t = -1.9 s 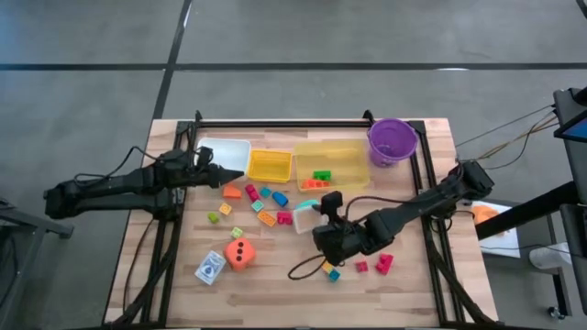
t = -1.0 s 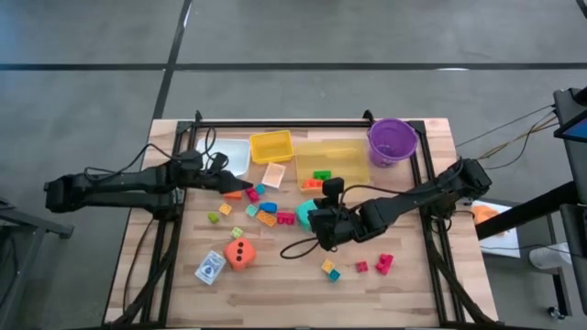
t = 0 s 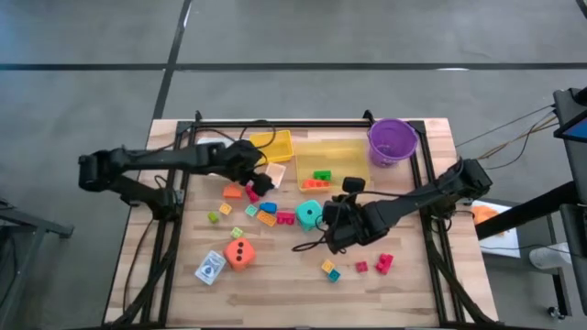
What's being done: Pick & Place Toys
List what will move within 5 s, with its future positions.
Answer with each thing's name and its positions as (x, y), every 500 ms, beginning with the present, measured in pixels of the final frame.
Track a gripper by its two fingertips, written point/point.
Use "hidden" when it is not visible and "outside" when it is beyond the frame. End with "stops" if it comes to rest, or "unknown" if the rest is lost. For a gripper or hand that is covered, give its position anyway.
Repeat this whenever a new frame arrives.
robot's left gripper: (260, 178)/(274, 187) (263, 177)/(280, 189) (263, 170)/(281, 181) (265, 170)/(283, 181) (264, 172)/(281, 182) (265, 172)/(282, 182) (262, 172)/(279, 184) (266, 168)/(282, 180) (267, 169)/(283, 182) (267, 172)/(283, 184) (268, 179)/(281, 189)

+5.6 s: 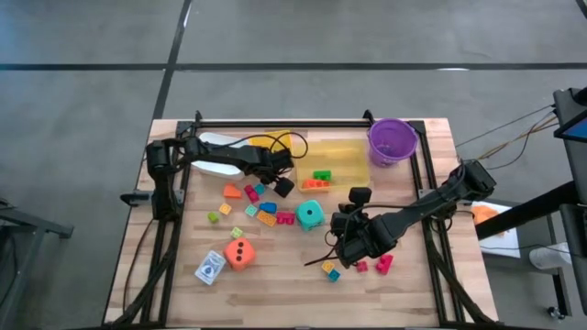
pink card box: (275, 177) (277, 173) (278, 166) (275, 149) (271, 141) (271, 144) (271, 145) (271, 147) (271, 152) (271, 159) (270, 165)
small yellow tray: (271, 146) (271, 146) (271, 146) (271, 146) (271, 147) (271, 147) (271, 147) (271, 147) (271, 150) (271, 156) (271, 161)
robot's left gripper: (269, 179)/(281, 188) (269, 178)/(281, 187) (270, 171)/(282, 182) (264, 151)/(274, 163) (264, 136)/(273, 148) (262, 136)/(270, 150) (265, 138)/(270, 152) (264, 141)/(269, 156) (261, 148)/(266, 162) (265, 156)/(269, 170) (267, 163)/(270, 177)

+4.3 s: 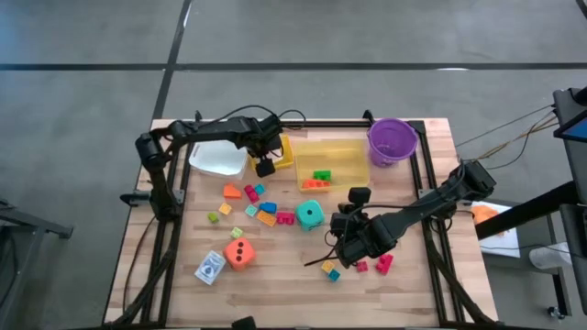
pink card box: (271, 155) (271, 164) (270, 166) stops
small yellow tray: (271, 153) (271, 160) (271, 162) stops
robot's left gripper: (263, 152)/(268, 166) (266, 161)/(269, 175) (264, 165)/(268, 179) (265, 167)/(269, 180) (264, 166)/(271, 181) stops

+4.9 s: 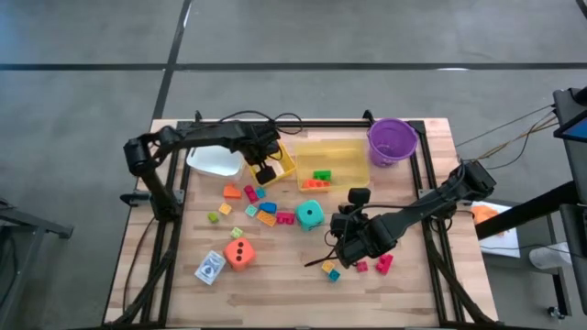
robot's left gripper: (261, 160)/(269, 177) (258, 183)/(261, 203) (241, 195)/(245, 207) (233, 212)/(237, 222) (226, 241)/(226, 253) (232, 254)/(231, 267) (227, 246)/(224, 269) (233, 256)/(223, 281) (231, 256)/(225, 274) (237, 245)/(230, 269) (238, 249)/(228, 271)
robot's right gripper: (340, 206)/(340, 206) (337, 204)/(337, 203) (322, 219)/(322, 219) stops

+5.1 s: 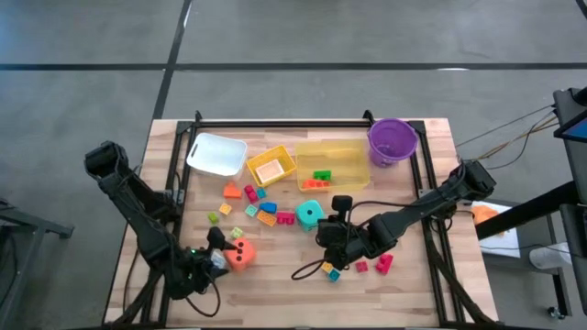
large orange die: (239, 254) (239, 254) (240, 254) (240, 254) (239, 252) (240, 251) (241, 251) (242, 251) (243, 251) (243, 239) (231, 171)
robot's left gripper: (238, 249)/(229, 272) (240, 250)/(230, 272) (245, 247)/(234, 270) (244, 245)/(233, 266) (240, 242)/(232, 263) (238, 248)/(233, 260) (239, 250)/(234, 262) (240, 251)/(235, 262) (244, 249)/(243, 259) (244, 235)/(244, 243) (228, 166)/(232, 171)

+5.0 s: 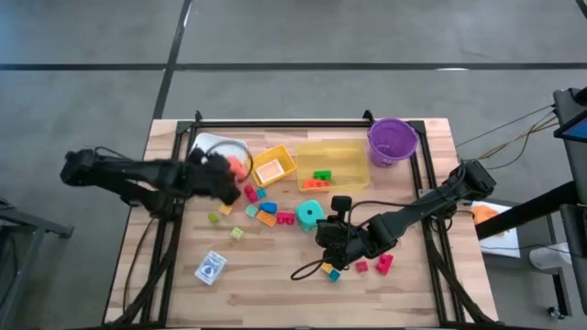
large orange die: (231, 171) hidden hidden hidden (210, 155) stops
robot's left gripper: (228, 166)/(232, 171) (214, 143)/(219, 147) (213, 145)/(218, 148) (213, 146)/(216, 151) (212, 154)/(213, 158) (211, 161)/(211, 164) (209, 161)/(209, 164) (209, 159)/(210, 167) (206, 158)/(208, 168) (202, 155)/(205, 168) (207, 153)/(213, 173)

